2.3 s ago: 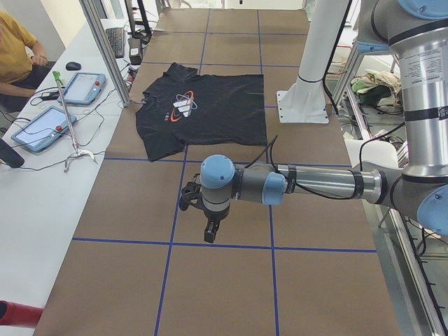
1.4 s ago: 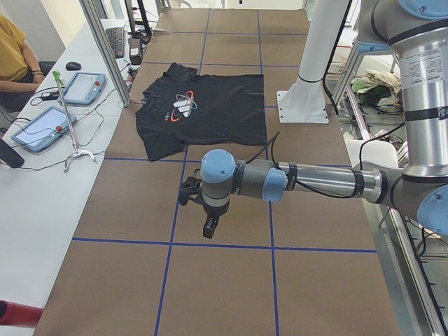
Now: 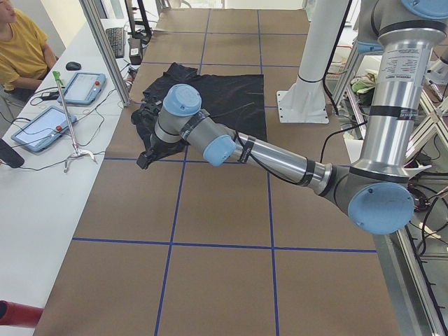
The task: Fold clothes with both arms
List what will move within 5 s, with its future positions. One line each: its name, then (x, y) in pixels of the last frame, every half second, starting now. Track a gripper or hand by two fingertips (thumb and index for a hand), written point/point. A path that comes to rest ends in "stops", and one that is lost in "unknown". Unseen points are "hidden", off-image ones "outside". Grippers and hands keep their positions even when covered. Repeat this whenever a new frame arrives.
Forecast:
robot's left gripper: (145, 166)/(165, 152) (147, 152)/(166, 139) (151, 150)/(170, 138) stops
robot's right gripper: outside (200, 11)/(195, 6) (184, 37)/(182, 31) (176, 53)/(175, 48) (176, 64)/(175, 58) (175, 65)/(174, 60) (174, 65)/(174, 62) (173, 62)/(173, 62) (171, 59)/(171, 59) (169, 69)/(169, 69) (169, 81)/(169, 81)

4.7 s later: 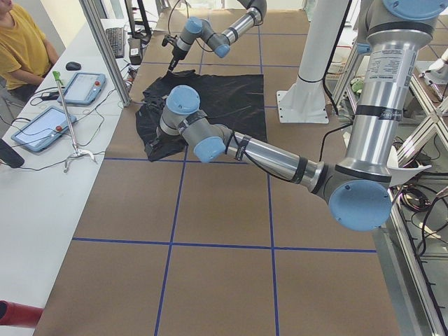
robot's left gripper: (152, 153)/(171, 140) (152, 153)/(171, 140) (152, 153)/(170, 140) (146, 154)/(164, 141) (144, 148)/(156, 134) (142, 155)/(151, 141) (145, 161)/(151, 148) (146, 162)/(150, 151) (149, 159)/(152, 152) (150, 155)/(151, 155) (150, 147)/(150, 147)
robot's right gripper: (169, 73)/(169, 73) (169, 83)/(169, 83) (167, 85)/(170, 82) (169, 75)/(172, 67) (183, 50)/(183, 43) (194, 34)/(192, 28) (197, 30)/(195, 24) stops

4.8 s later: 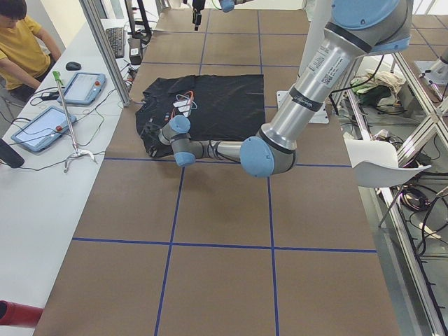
human hand on the left: outside outside outside outside outside outside outside (33, 52)/(38, 51) (16, 41)/(19, 37) (6, 34)/(8, 29) outside
robot's left gripper: (150, 152)/(150, 151) (150, 137)/(151, 137) (161, 119)/(161, 119) (167, 112)/(167, 112) (165, 112)/(165, 112) (166, 111)/(169, 103) (180, 109)/(186, 96) (199, 113)/(205, 99) (227, 125)/(232, 110) (251, 136)/(254, 121) (259, 143)/(262, 129)
robot's right gripper: (196, 30)/(194, 24) (196, 30)/(194, 24) (196, 30)/(194, 24) (196, 30)/(194, 24) (196, 30)/(194, 24) (196, 30)/(194, 24) (201, 32)/(201, 26) (218, 39)/(218, 34) (236, 49)/(236, 43) (249, 55)/(249, 48) (252, 55)/(251, 49)

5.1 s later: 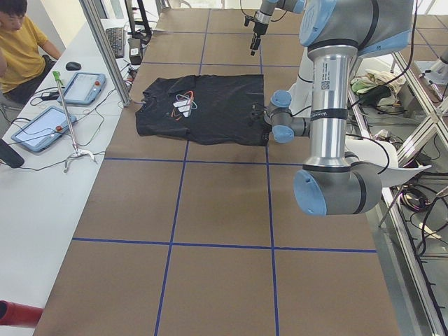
human hand on the left: outside outside outside (3, 21)/(3, 14) outside outside outside outside (18, 69)/(23, 72) (21, 70)/(26, 74) (24, 71)/(29, 75)
robot's left gripper: (260, 144)/(262, 130) (262, 146)/(263, 134) (262, 145)/(263, 137) stops
robot's right gripper: (252, 55)/(251, 49) (252, 55)/(251, 49) (252, 55)/(251, 49) (252, 55)/(251, 49) (252, 55)/(251, 49) (252, 55)/(251, 49) (253, 59)/(253, 53) (259, 70)/(260, 63) (261, 77)/(262, 71) stops

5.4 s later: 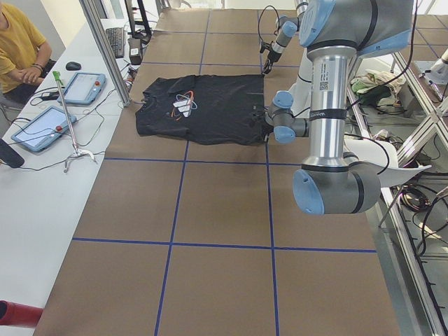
black printed T-shirt: (202, 109) (203, 109) (206, 107) (216, 103) (223, 100) (226, 102) (224, 101) (218, 100) (216, 100) (215, 100) (213, 103)
human hand on the left: (27, 72)/(31, 77) (27, 73)/(32, 78) (29, 75)/(35, 79) (35, 77)/(40, 82) (39, 79)/(44, 83) (40, 77)/(44, 82) stops
human hand on the right: (22, 72)/(22, 80) (22, 73)/(21, 81) (25, 75)/(23, 81) (32, 76)/(31, 82) (37, 77)/(37, 82) (37, 76)/(38, 82) (37, 74)/(38, 80) stops
robot's left gripper: (261, 139)/(261, 139) (261, 139)/(261, 139) (261, 134)/(261, 134) (267, 115)/(267, 115) (283, 100)/(283, 100) (283, 98)/(283, 97) (238, 101)/(238, 101) (209, 100)/(209, 100) (192, 103)/(192, 103) (181, 111)/(181, 111) (174, 124)/(174, 124)
robot's right gripper: (262, 77)/(262, 75) (262, 75)/(262, 75) (262, 73)/(262, 73) (266, 60)/(266, 59) (290, 44)/(290, 44) (283, 41)/(283, 41) (255, 45)/(255, 45) (236, 45)/(236, 45) (220, 48)/(220, 48) (208, 53)/(208, 53) (203, 59)/(204, 59)

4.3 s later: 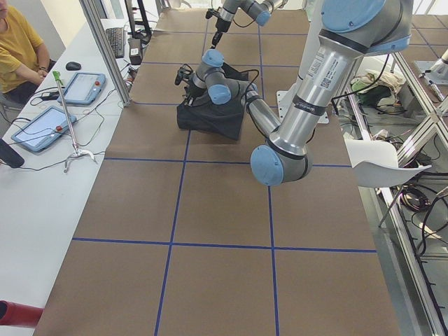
black printed T-shirt: (216, 99) (214, 102) (212, 104) (212, 104) (211, 104) (209, 106) stops
human hand on the left: (41, 75)/(45, 80) (41, 75)/(45, 79) (41, 74)/(45, 79) (41, 74)/(45, 79) (39, 70)/(43, 74) (34, 62)/(40, 66) (29, 58)/(36, 61) (25, 55)/(31, 59) (21, 52)/(27, 56) (22, 50)/(28, 54) (33, 50)/(39, 54)
human hand on the right: (37, 73)/(38, 78) (36, 72)/(37, 78) (36, 71)/(37, 77) (36, 71)/(37, 77) (33, 67)/(33, 73) (27, 61)/(27, 67) (21, 56)/(19, 60) (15, 50)/(9, 52) (10, 47)/(4, 50) (9, 48)/(7, 56) outside
robot's left gripper: (186, 107)/(186, 107) (176, 118)/(176, 118) (172, 127)/(172, 127) (172, 127)/(172, 127) (170, 125)/(170, 125) (166, 126)/(170, 122) (170, 126)/(180, 115) (187, 130)/(197, 118) (212, 139)/(220, 125) (222, 141)/(228, 127) (223, 141)/(227, 130)
robot's right gripper: (212, 50)/(213, 50) (204, 57)/(205, 56) (203, 60)/(204, 60) (203, 60)/(203, 59) (203, 60)/(203, 59) (202, 61)/(203, 59) (200, 58)/(203, 51) stops

